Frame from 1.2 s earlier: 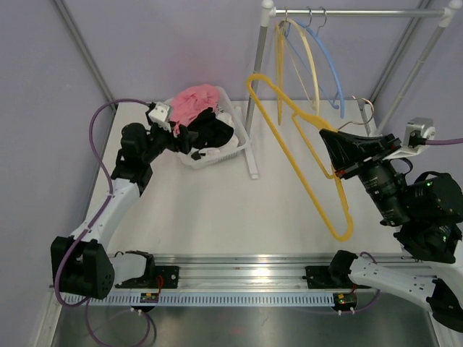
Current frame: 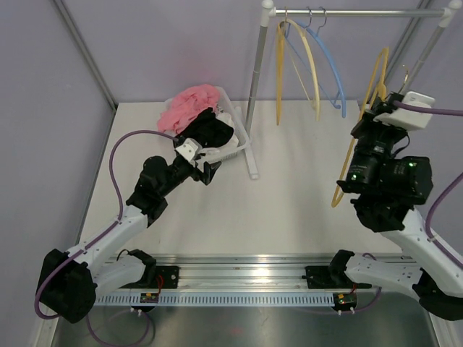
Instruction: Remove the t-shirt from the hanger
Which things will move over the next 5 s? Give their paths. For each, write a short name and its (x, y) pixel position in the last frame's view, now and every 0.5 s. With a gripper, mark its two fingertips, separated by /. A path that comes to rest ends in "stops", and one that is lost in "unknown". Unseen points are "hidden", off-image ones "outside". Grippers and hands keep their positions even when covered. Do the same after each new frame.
yellow plastic hanger: (362, 124) (372, 109) (368, 88) (358, 73) (345, 66) (337, 65) (333, 68) stops
robot's left gripper: (201, 144)/(221, 161) (202, 145)/(222, 162) (203, 146)/(222, 163) (202, 148)/(221, 166) (202, 149)/(221, 167) (202, 149)/(221, 167) (201, 148)/(220, 167) (200, 148)/(220, 166) (200, 149)/(219, 167) (197, 148)/(217, 165) (168, 140)/(195, 152)
robot's right gripper: (382, 98)/(382, 98) (394, 80)/(394, 80) (388, 63)/(388, 63) (363, 39)/(363, 39) (348, 30)/(348, 30) (338, 35)/(338, 35) (337, 36)/(337, 36) (332, 40)/(339, 40) (334, 40)/(361, 41) (353, 58)/(387, 56) (329, 124)/(356, 117)

